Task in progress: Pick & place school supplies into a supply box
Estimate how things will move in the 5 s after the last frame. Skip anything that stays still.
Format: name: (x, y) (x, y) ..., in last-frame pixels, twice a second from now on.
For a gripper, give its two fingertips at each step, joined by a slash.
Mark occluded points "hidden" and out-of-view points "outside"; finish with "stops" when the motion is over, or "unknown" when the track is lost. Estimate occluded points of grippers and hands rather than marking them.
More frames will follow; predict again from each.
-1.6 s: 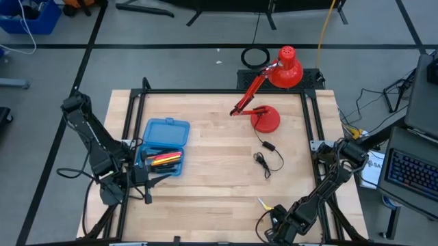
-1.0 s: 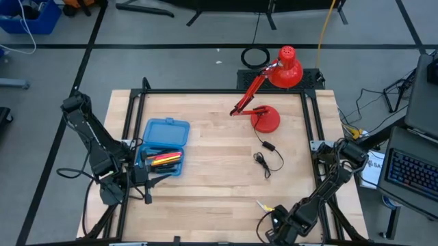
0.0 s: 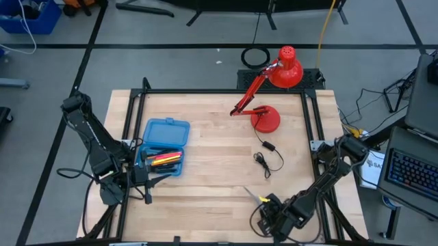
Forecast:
black-handled scissors: (259, 201) (237, 188) (219, 177) (208, 169) (207, 157) (207, 151) (206, 149) (205, 149) (205, 148) stops
robot's left gripper: (171, 172)/(172, 175) (171, 172)/(172, 175) (168, 181)/(168, 184) (161, 186)/(161, 189) (165, 178)/(166, 181) (177, 159)/(178, 164) (187, 151)/(189, 162) (193, 142)/(196, 153) (197, 138)/(199, 148) (198, 136)/(199, 142) (199, 141)/(199, 142)
robot's right gripper: (267, 222)/(270, 221) (248, 207)/(249, 205) (228, 192)/(230, 189) (215, 182)/(216, 180) (210, 162)/(212, 159) (211, 154)/(213, 151) (210, 152)/(211, 149) stops

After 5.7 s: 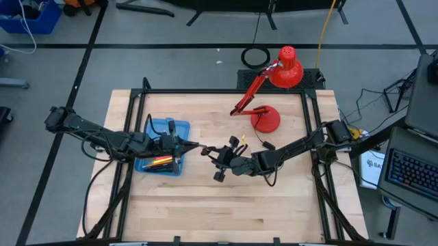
black-handled scissors: (200, 147) (194, 142) (180, 143) (167, 148) (156, 153) (153, 159) (154, 164) stops
blue supply box with pens: (164, 147) (164, 147) (164, 147) (163, 148) (161, 150) (158, 154) stops
robot's left gripper: (199, 145)/(199, 145) (192, 137)/(192, 137) (182, 137)/(182, 137) (175, 139)/(175, 140) (167, 144)/(167, 145) (167, 146)/(167, 146) (161, 157)/(161, 157) (163, 162)/(163, 162) (163, 163)/(163, 166) (166, 159)/(166, 162) (175, 162)/(175, 162)
robot's right gripper: (208, 154)/(210, 149) (207, 156)/(209, 151) (207, 156)/(209, 151) (207, 156)/(209, 151) (207, 156)/(209, 151) (207, 156)/(209, 151) (207, 156)/(209, 151) (207, 156)/(209, 151) (207, 156)/(209, 151) (208, 156)/(210, 151) (210, 159)/(210, 159)

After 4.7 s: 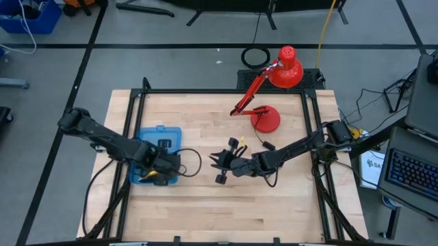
robot's left gripper: (171, 162)/(171, 163) (171, 157)/(171, 158) (157, 149)/(157, 149) (147, 141)/(147, 142) (133, 132)/(133, 133) (132, 138)/(132, 138) (133, 141)/(132, 143) (135, 136)/(134, 138) stops
robot's right gripper: (209, 156)/(209, 154) (213, 160)/(213, 160) (232, 156)/(232, 156) (255, 148)/(255, 148) (274, 146)/(274, 146) stops

